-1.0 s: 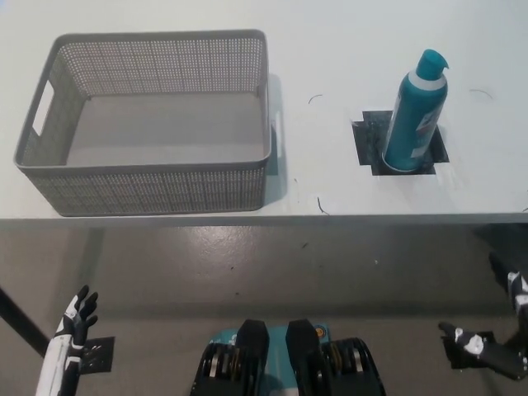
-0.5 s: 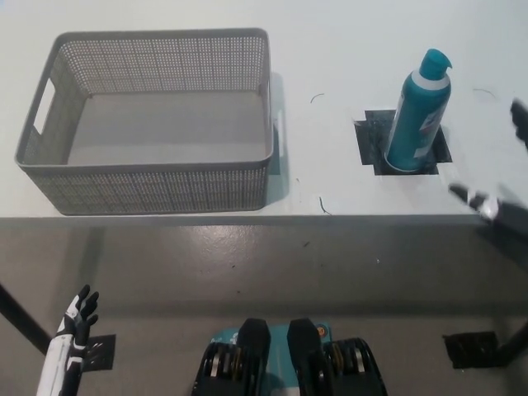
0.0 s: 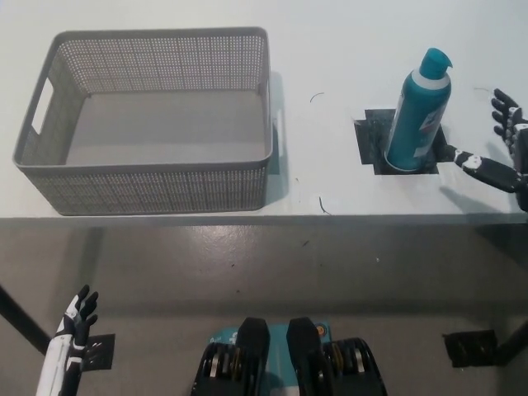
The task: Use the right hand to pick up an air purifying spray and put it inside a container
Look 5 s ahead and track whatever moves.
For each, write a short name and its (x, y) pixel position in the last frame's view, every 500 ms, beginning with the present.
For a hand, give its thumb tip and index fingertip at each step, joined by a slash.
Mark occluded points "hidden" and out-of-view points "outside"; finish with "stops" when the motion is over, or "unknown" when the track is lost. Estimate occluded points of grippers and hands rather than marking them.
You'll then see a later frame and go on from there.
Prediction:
teal spray can: (417, 114) (417, 114) (413, 107) (422, 87) (439, 2) (300, 2) (186, 46) (189, 129) stops
left robot hand: (96, 317)/(87, 286) (96, 317)/(87, 286) (97, 316)/(88, 285) (102, 319)/(93, 288) (101, 320)/(92, 289) (100, 320)/(91, 290) (107, 322)/(100, 290) (110, 320)/(102, 289) (115, 325)/(107, 294) (116, 325)/(108, 295) (112, 328)/(105, 296)
right robot hand: (446, 148)/(496, 91) (404, 143)/(450, 106) (386, 129)/(424, 99) (404, 69)/(439, 64) outside outside (151, 24)/(191, 12) (148, 82)/(175, 27) (158, 49)/(185, 0) (284, 75)/(309, 8) (431, 337)/(454, 282)

